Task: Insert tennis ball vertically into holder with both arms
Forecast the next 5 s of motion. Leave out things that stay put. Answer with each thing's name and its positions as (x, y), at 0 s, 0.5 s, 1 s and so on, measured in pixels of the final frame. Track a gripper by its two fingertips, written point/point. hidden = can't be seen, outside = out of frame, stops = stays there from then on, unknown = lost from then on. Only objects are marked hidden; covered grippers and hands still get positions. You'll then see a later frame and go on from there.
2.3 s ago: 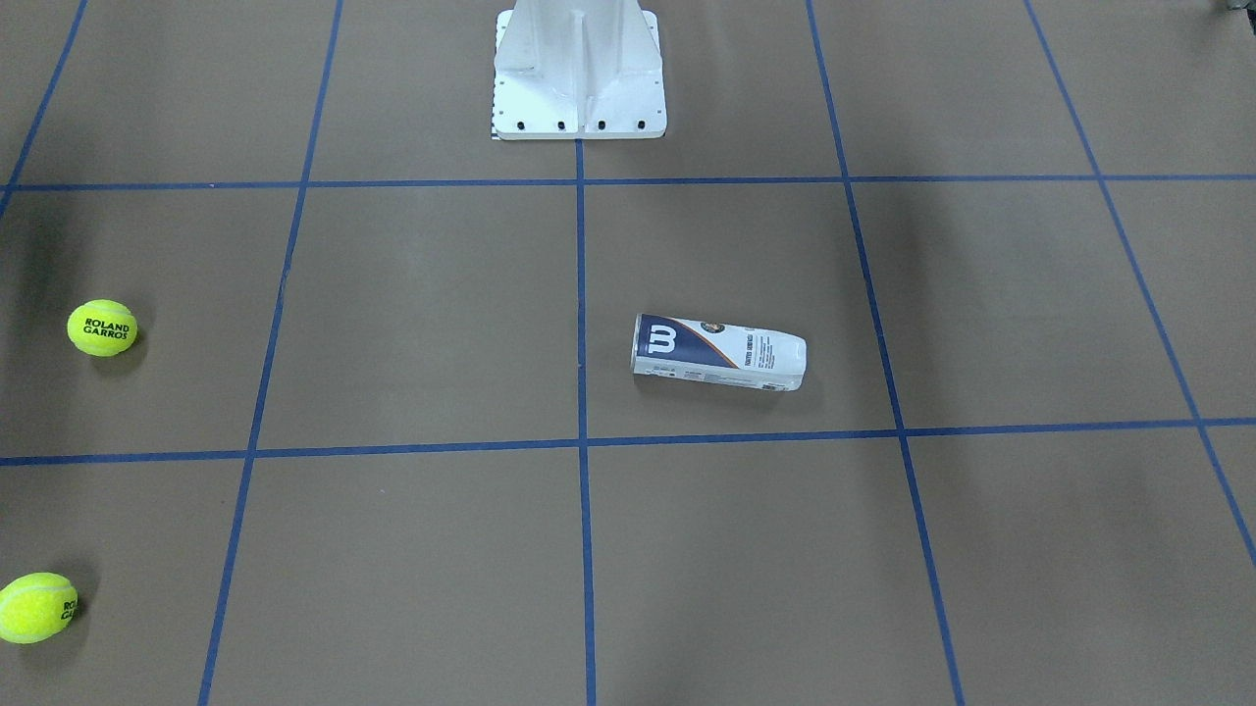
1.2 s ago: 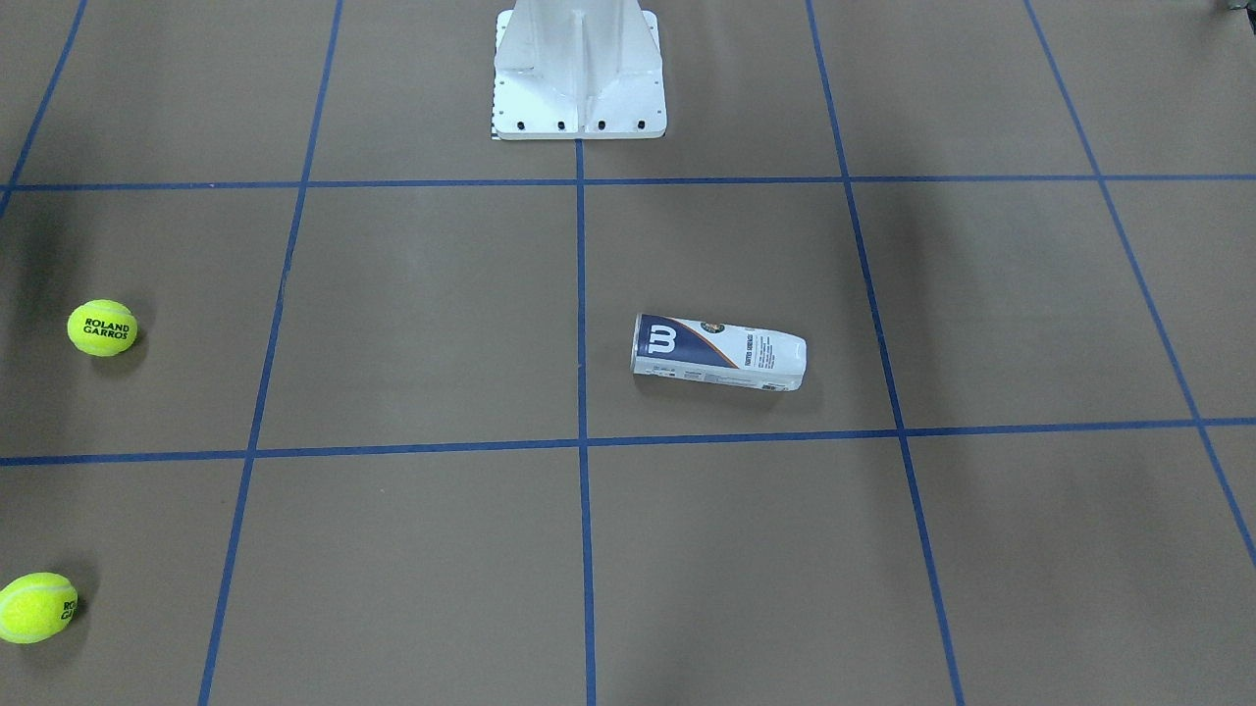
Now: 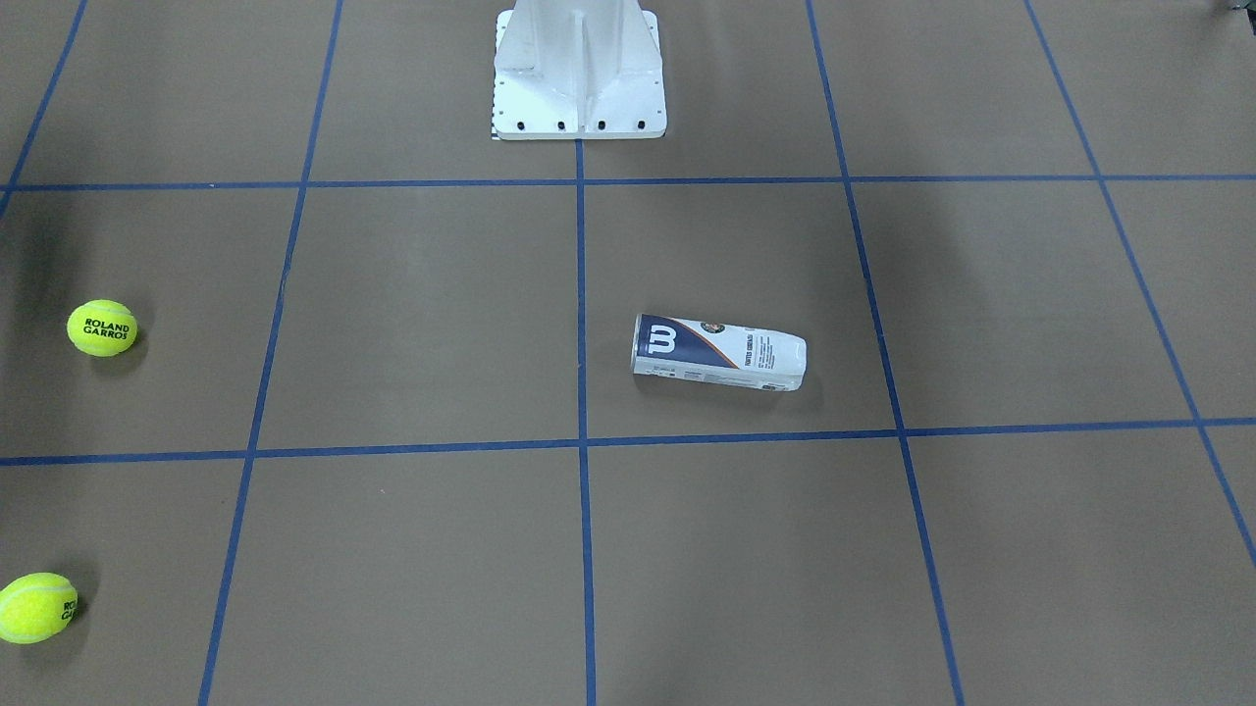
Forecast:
robot's left gripper: outside outside/(1184, 279) (1215, 293)/(1142, 256) (1184, 298)/(1111, 265) (1098, 312)/(1035, 284) (960, 350)/(892, 310) (838, 348)/(781, 298) (767, 357)/(717, 298) (710, 357)/(668, 297) (669, 338)/(649, 277) (662, 340)/(657, 280)

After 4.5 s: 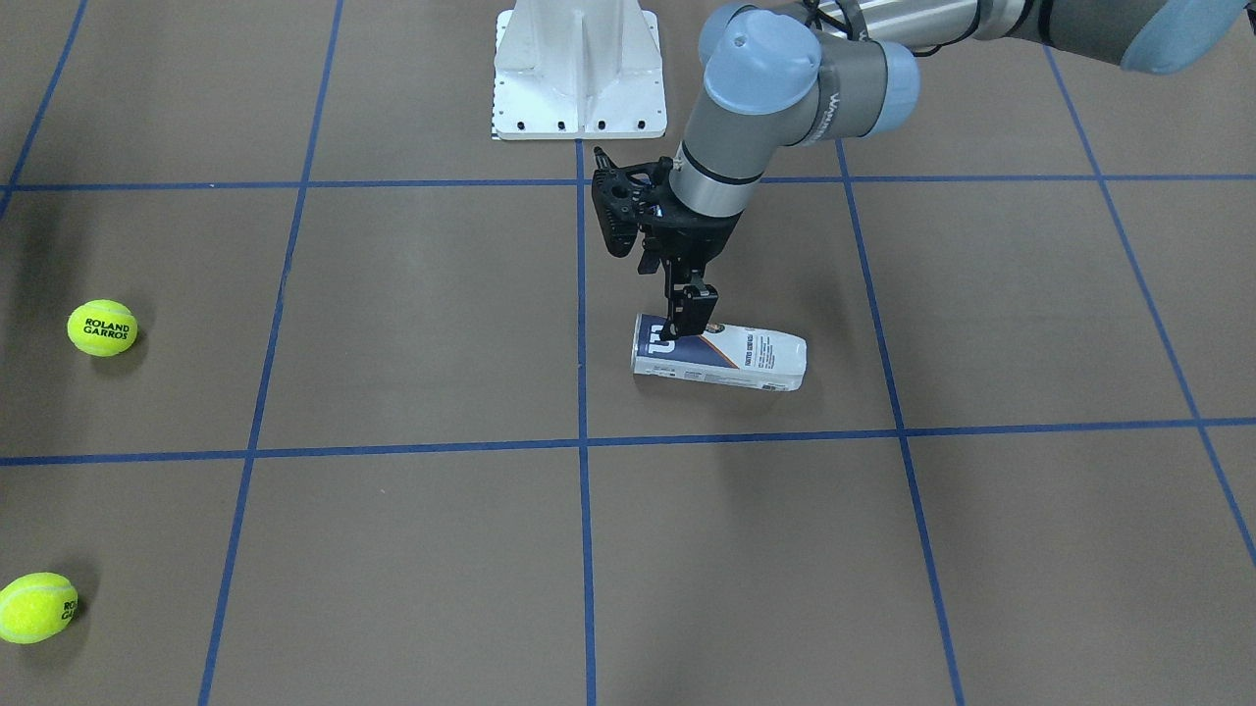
white tennis ball can: (718, 353) (718, 353) (718, 353) (718, 353) (718, 353) (718, 353) (718, 354) (718, 355) (684, 353) (645, 351) (606, 349)
robot's left gripper: (668, 337)/(648, 277) (663, 341)/(658, 281) (659, 349)/(662, 292) (645, 353)/(649, 296) (642, 363)/(647, 307) (637, 370)/(643, 315) (639, 374)/(645, 319) (639, 380)/(644, 327) (637, 380)/(641, 334) (607, 379)/(607, 331) (549, 369)/(526, 322)

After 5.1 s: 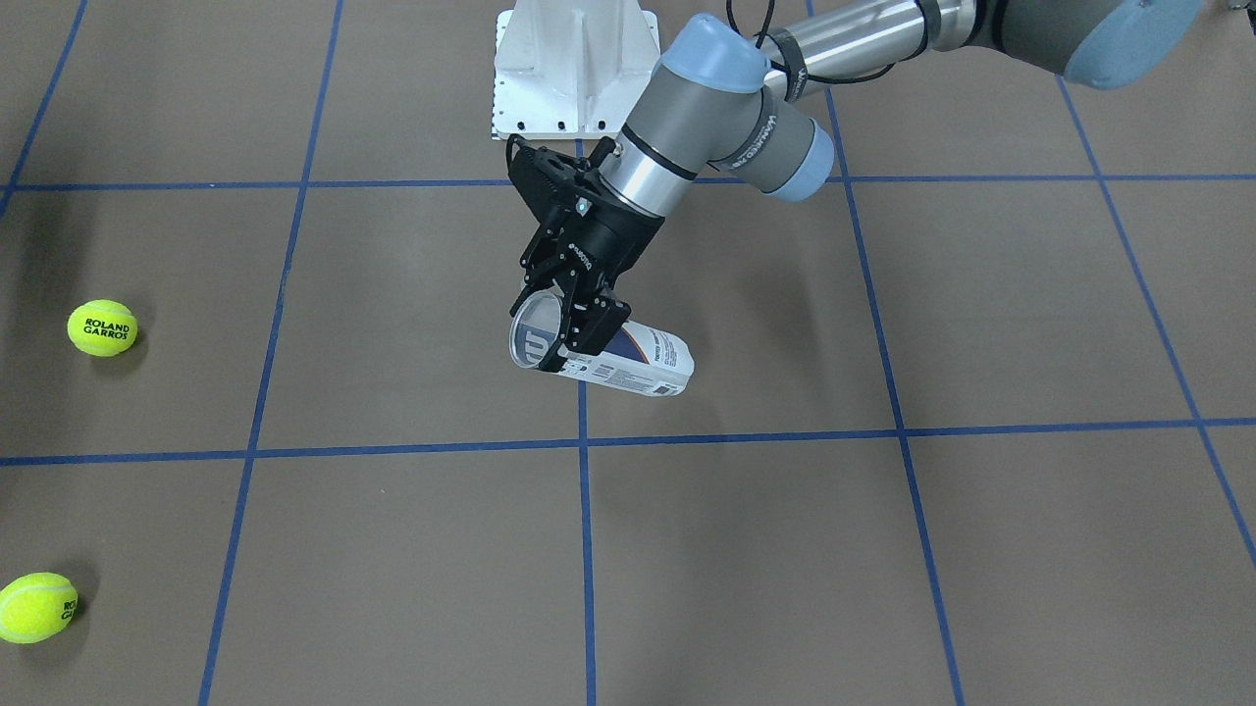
white tennis ball can: (600, 349) (589, 344) (578, 338) (565, 316) stops
robot's left gripper: (547, 368)/(521, 322) (583, 370)/(535, 323) (582, 336)/(531, 290) (572, 315)/(523, 270) stops
robot's right gripper: outside outside outside outside (68, 311)/outside (93, 300)/(15, 312) (114, 299)/(36, 313) (123, 302)/(44, 316) (119, 310)/(39, 322) (129, 312)/(51, 324) (139, 318)/(61, 330)

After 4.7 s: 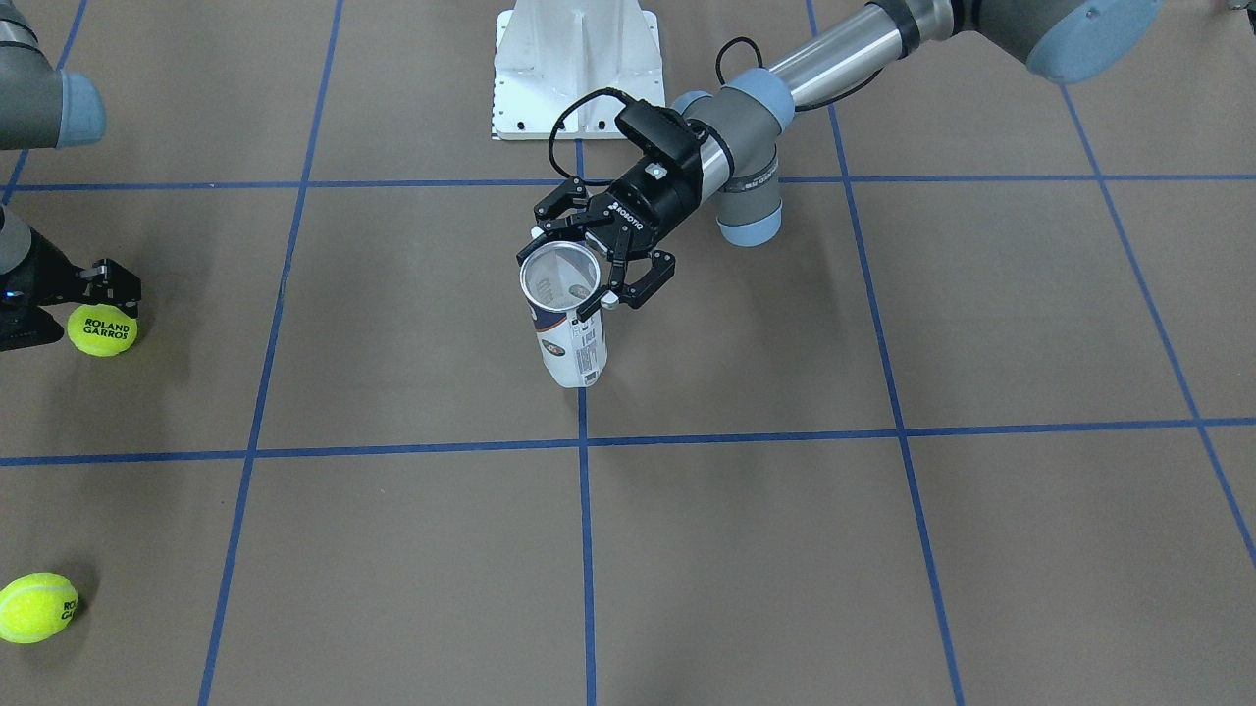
Roland Garros tennis ball: (102, 328) (106, 326) (109, 325) (123, 323) (167, 323) (211, 322) (233, 315) (248, 307) stops
robot's left gripper: (575, 315)/(523, 267) (577, 315)/(524, 267) (577, 315)/(524, 267) (577, 315)/(524, 267) (585, 313)/(532, 264) (582, 307)/(529, 257) (588, 296)/(530, 240) (629, 301)/(570, 246) (641, 303)/(583, 249) stops
robot's right gripper: (134, 313)/(56, 325) (141, 320)/(63, 333) (140, 325)/(77, 334) (151, 319)/(94, 328) (218, 321)/(163, 328) (251, 321)/(197, 326) (269, 318)/(214, 322) (284, 307)/(228, 309) stops

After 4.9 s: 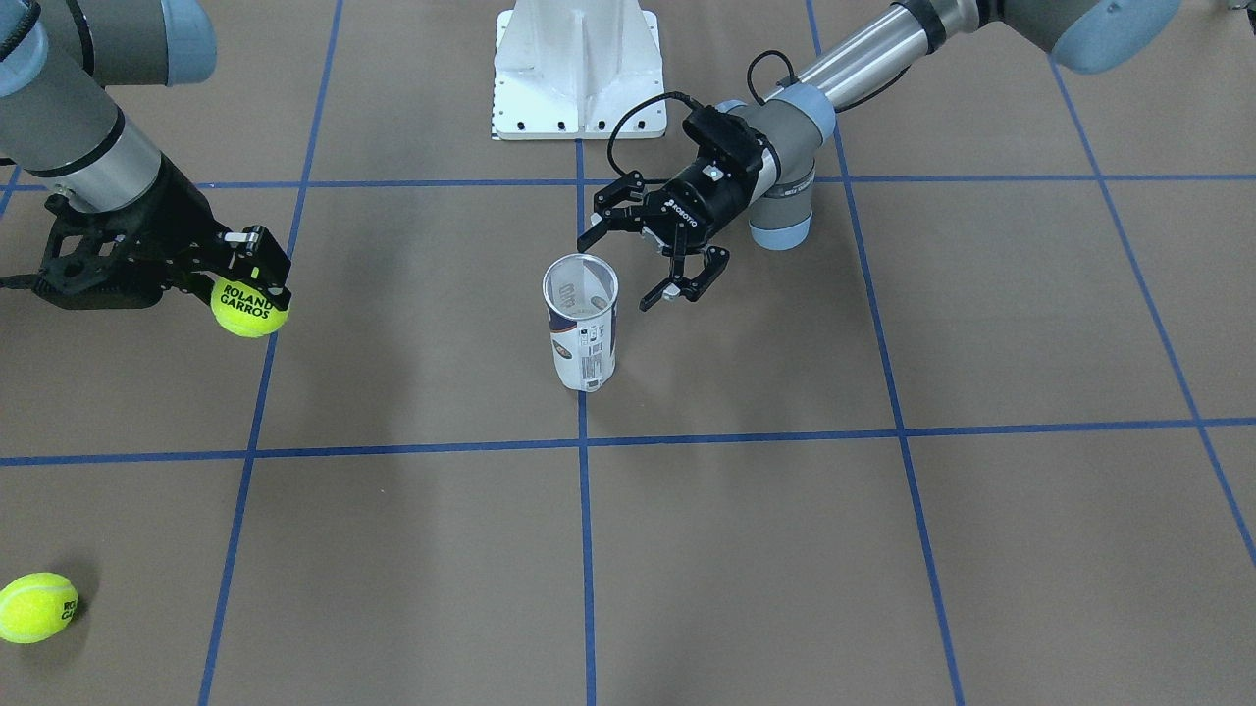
Roland Garros tennis ball: (249, 304) (274, 296) (298, 288) (337, 276) (417, 252) (474, 254) (528, 259) (544, 261) (558, 264) (572, 267) (573, 267)
robot's left gripper: (639, 304)/(581, 250) (627, 297)/(571, 242) (619, 298)/(564, 244) (618, 304)/(561, 252) (620, 310)/(563, 258) (612, 311)/(555, 258) (611, 313)/(554, 261) stops
robot's right gripper: (286, 306)/(230, 307) (285, 306)/(229, 307) (295, 301)/(239, 301) (373, 279)/(318, 279) (453, 255)/(398, 255) (522, 256)/(466, 256) (564, 264)/(506, 265) (594, 269)/(536, 269) (604, 274)/(546, 273) stops

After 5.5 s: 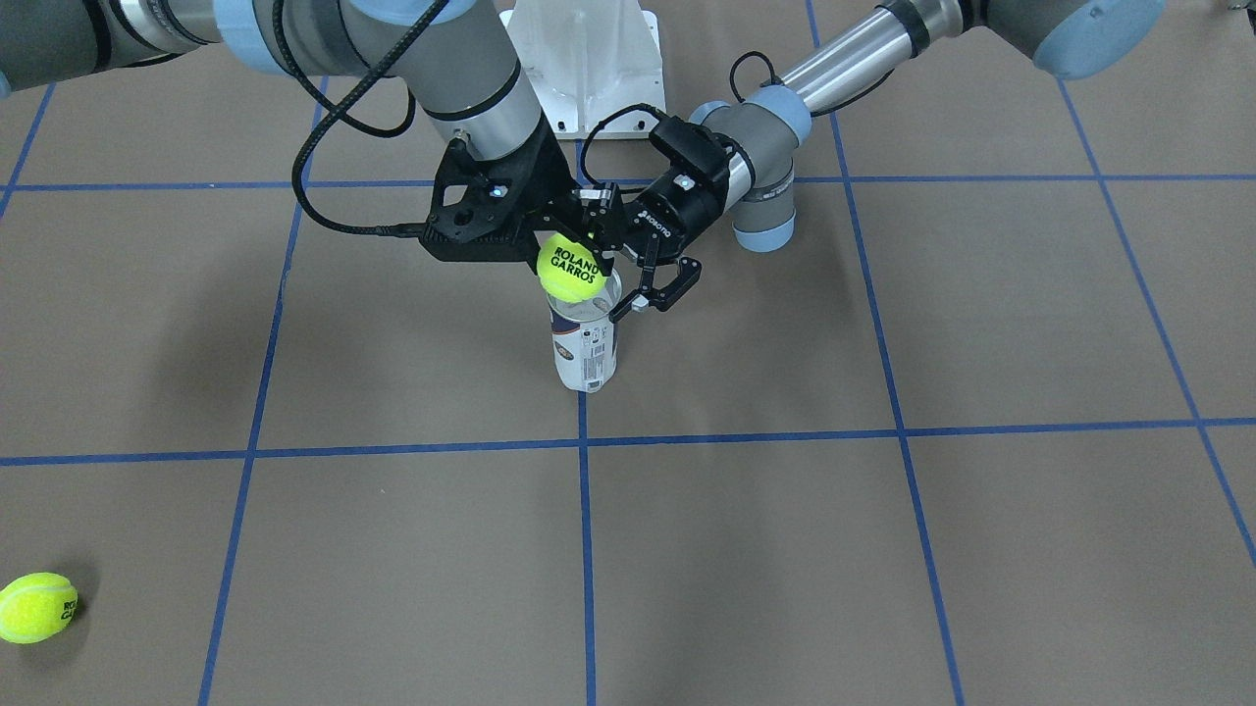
Roland Garros tennis ball: (573, 267) (586, 351) (587, 359) stops
yellow tennis ball: (35, 608) (35, 608) (35, 608) (35, 608) (35, 608) (35, 608) (34, 609) (31, 612) (32, 612) (116, 541) (199, 470)
robot's right gripper: (606, 273)/(546, 272) (614, 269)/(533, 269) (523, 307)/(443, 304) (262, 433)/(172, 430) (57, 572)/outside (43, 595)/outside (66, 602)/outside (74, 607)/outside (70, 617)/(3, 619) (111, 593)/(41, 595) (235, 487)/(171, 482)

